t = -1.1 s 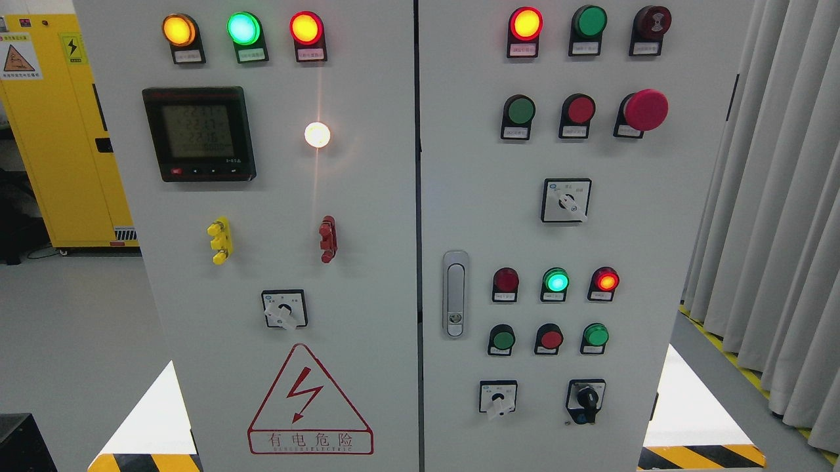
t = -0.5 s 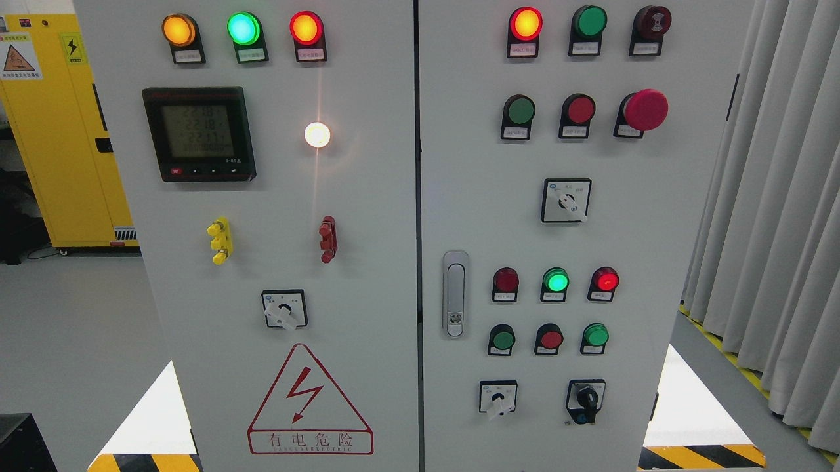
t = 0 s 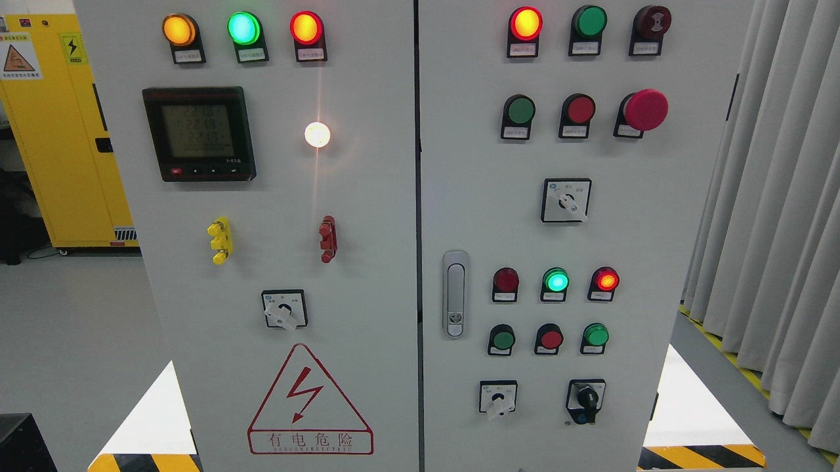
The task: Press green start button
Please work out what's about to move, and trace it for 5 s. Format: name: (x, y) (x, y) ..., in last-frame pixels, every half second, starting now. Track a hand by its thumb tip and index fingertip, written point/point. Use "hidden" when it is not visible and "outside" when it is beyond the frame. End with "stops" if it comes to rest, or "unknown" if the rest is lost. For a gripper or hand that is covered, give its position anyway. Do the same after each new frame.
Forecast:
right robot hand: outside outside outside outside (536, 439)/(527, 374) (529, 417)/(519, 356) (522, 411)/(512, 351) (516, 408)/(505, 349) (518, 405)/(508, 347) stops

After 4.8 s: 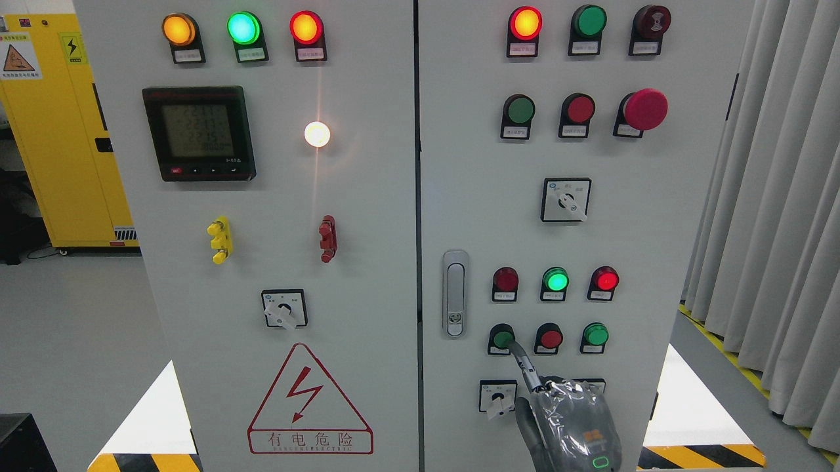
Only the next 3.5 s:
right robot hand: (520, 400)/(512, 344) (518, 400)/(508, 342) (517, 399)/(508, 342) (520, 400)/(511, 343) (526, 404)/(521, 345) (510, 428)/(515, 363) (495, 447)/(509, 375) (491, 448)/(509, 372)

